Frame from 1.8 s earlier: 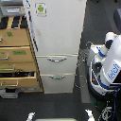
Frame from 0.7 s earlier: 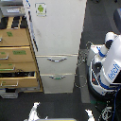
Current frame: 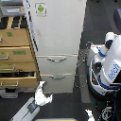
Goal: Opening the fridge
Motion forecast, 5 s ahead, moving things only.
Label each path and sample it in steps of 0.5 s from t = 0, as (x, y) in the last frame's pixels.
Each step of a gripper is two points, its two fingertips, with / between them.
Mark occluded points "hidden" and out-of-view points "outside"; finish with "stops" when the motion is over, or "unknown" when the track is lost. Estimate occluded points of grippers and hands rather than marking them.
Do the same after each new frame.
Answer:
robot's right gripper: (46, 83)/(51, 92) (44, 69)/(51, 77) (39, 56)/(46, 62) (35, 49)/(43, 53) (33, 45)/(41, 49) (32, 42)/(40, 45) (31, 41)/(39, 44) (30, 38)/(38, 41) (32, 38)/(38, 39) (33, 39)/(37, 41) (32, 39)/(36, 40)

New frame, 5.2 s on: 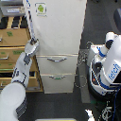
white fridge door: (56, 26) (56, 26) (57, 26) (57, 31) (57, 35) (68, 40) (82, 44) (94, 44) (100, 43) (101, 43) (101, 42)
robot's right gripper: (33, 40)/(36, 40) (32, 40)/(35, 41) (33, 42)/(34, 42) (33, 49)/(35, 50) (16, 66)/(16, 67) outside outside/(0, 88) (28, 66)/(35, 71) (40, 55)/(47, 60) (45, 50)/(52, 56) (74, 45)/(80, 53)

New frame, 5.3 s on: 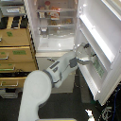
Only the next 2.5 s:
white fridge door: (102, 42) (104, 36) (105, 32) stops
robot's right gripper: (89, 44)/(95, 52) (113, 50)/(119, 61) outside (104, 58)/(108, 71) (77, 64)/(81, 76) (45, 81)/(51, 89)

